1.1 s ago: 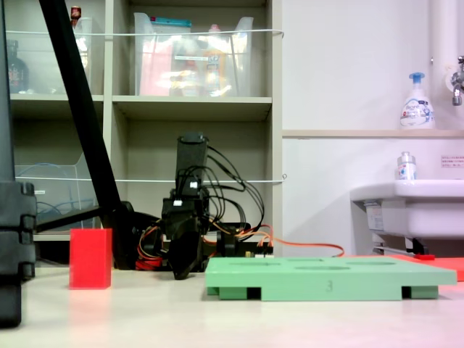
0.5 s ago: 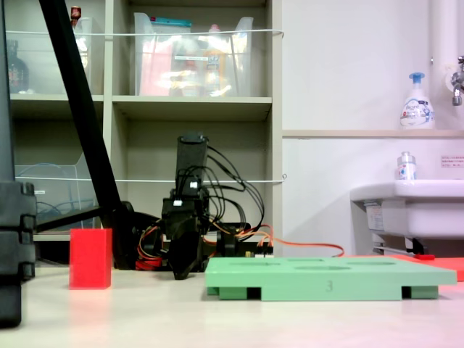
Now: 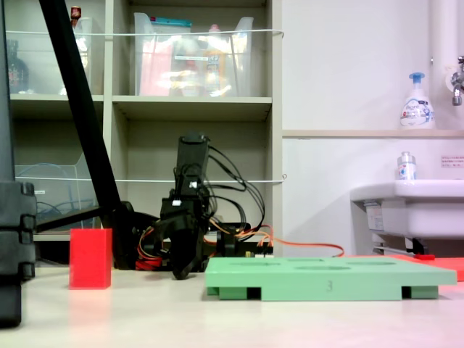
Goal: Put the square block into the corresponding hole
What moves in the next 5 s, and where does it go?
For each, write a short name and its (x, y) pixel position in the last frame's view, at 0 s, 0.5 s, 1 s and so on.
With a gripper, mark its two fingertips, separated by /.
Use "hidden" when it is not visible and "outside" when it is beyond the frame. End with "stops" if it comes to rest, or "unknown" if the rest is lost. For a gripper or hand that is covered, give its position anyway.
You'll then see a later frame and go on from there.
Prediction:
red square block: (91, 259) (91, 259) (91, 259) (91, 259) (91, 259) (94, 258) (105, 250) (127, 229) (181, 224) (248, 224) (306, 225)
gripper: (185, 312)/(189, 291) (167, 290)/(182, 285) (155, 219)/(173, 212) (143, 220)/(151, 222) (138, 236)/(141, 247) (135, 243)/(137, 258) (139, 256)/(140, 266) (147, 236)/(151, 243) (196, 207)/(227, 208) (248, 220)/(284, 223) (265, 226)/(299, 230)

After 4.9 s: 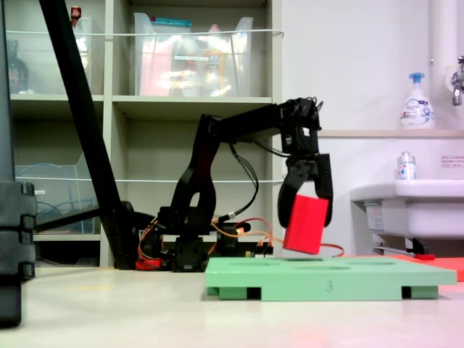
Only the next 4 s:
red square block: (305, 224) (307, 229) (310, 234) (310, 241) (307, 252) stops
gripper: (264, 226)/(298, 230) (267, 231)/(300, 234) (270, 234)/(303, 238) (270, 239)/(303, 244) (252, 235)/(305, 245) (236, 194)/(302, 196) (180, 149)/(205, 111) (182, 271)/(185, 236) (191, 312)/(192, 291)

